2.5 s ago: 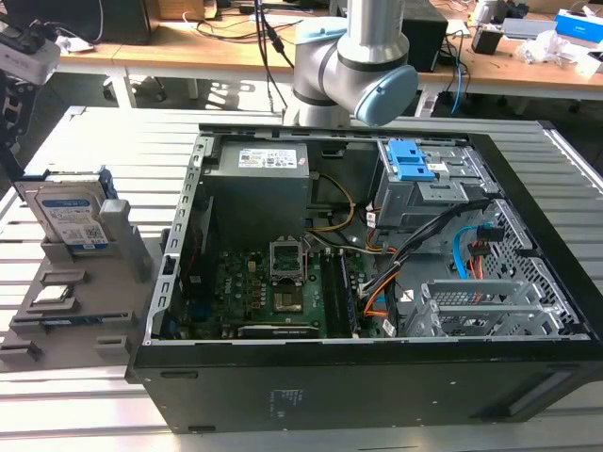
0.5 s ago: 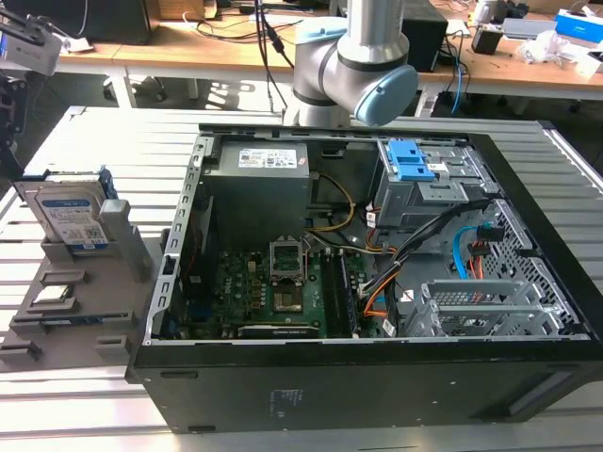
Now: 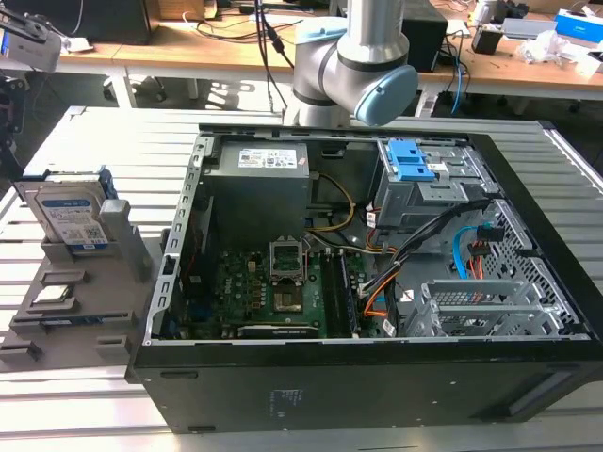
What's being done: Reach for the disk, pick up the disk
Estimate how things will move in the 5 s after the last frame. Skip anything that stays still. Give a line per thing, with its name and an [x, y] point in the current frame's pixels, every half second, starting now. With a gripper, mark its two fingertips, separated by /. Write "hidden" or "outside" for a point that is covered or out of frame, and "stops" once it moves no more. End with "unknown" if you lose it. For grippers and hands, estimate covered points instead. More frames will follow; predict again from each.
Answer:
gripper: [8, 165]/[7, 165] [7, 165]/[7, 166] [7, 166]/[7, 166] [7, 166]/[7, 166] [7, 166]/[7, 166] [12, 157]/[1, 175] [15, 151]/outside [25, 141]/[10, 164] [36, 150]/[22, 173] [41, 157]/[28, 180] [46, 164]/[33, 187]

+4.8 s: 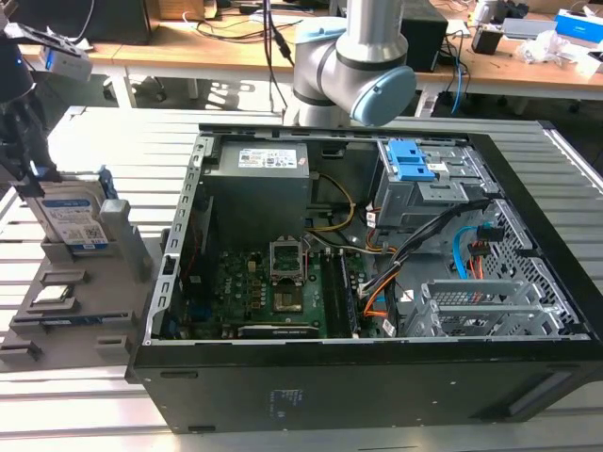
gripper: [44, 162]/[31, 184] [48, 169]/[36, 192] [52, 177]/[41, 200] [54, 180]/[43, 203] [54, 181]/[43, 202] [53, 185]/[46, 199] [53, 186]/[46, 200] [53, 186]/[46, 200] [52, 185]/[46, 199] [52, 183]/[44, 197] [50, 179]/[42, 193]

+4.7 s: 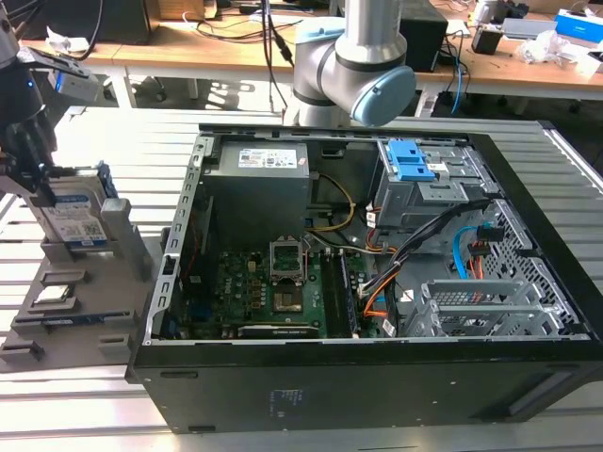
hard disk in blue caddy: [74, 211] [73, 209] [72, 207] [71, 204] [69, 201] [68, 198] [67, 195] [65, 190] [63, 186] [61, 181] [59, 176]
gripper: [51, 182]/[44, 196] [49, 178]/[42, 192] [48, 176]/[41, 190] [46, 173]/[39, 187] [45, 170]/[37, 184] [43, 166]/[35, 180] [41, 162]/[33, 176] [40, 159]/[32, 172] [38, 154]/[29, 168] [33, 145]/[25, 159] [31, 141]/[22, 155]

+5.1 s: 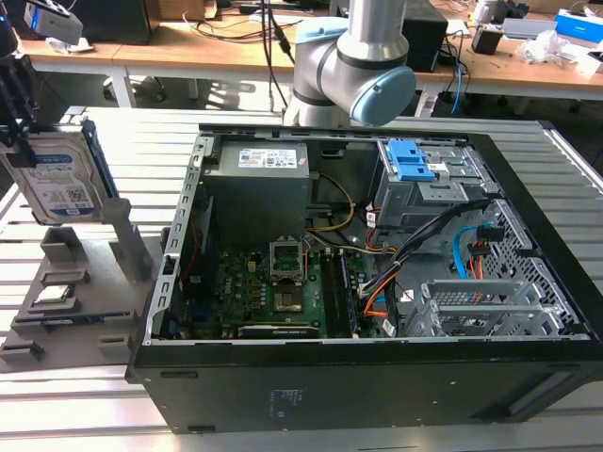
hard disk in blue caddy: [58, 175] [56, 171] [54, 166] [52, 162] [50, 157] [48, 151] [45, 144] [43, 137] [40, 130] [37, 121] [34, 116]
gripper: [31, 140]/[22, 154] [29, 136]/[20, 149] [26, 131]/[17, 145] [24, 126]/[14, 139] [21, 120]/[12, 134] [17, 113]/[8, 126] [14, 105]/[3, 118] [9, 97]/outside [5, 89]/outside [1, 80]/outside outside

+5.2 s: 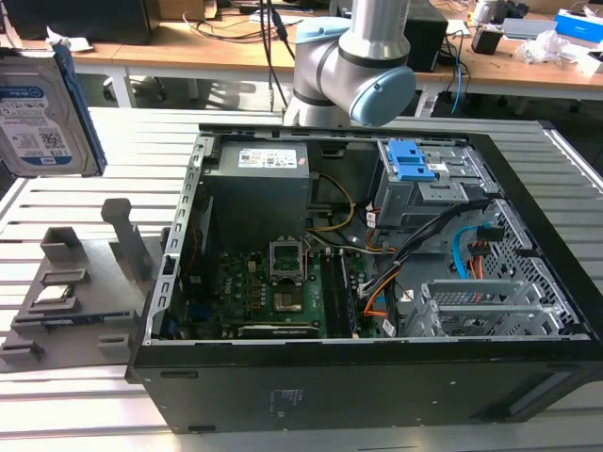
hard disk in blue caddy: [33, 114] [29, 107] [26, 101] [20, 86] [15, 72] [10, 59] [9, 55] [12, 55] [28, 55] [48, 55] [66, 56]
gripper: outside outside outside outside outside outside outside outside outside [6, 7]/outside [24, 7]/[12, 18]

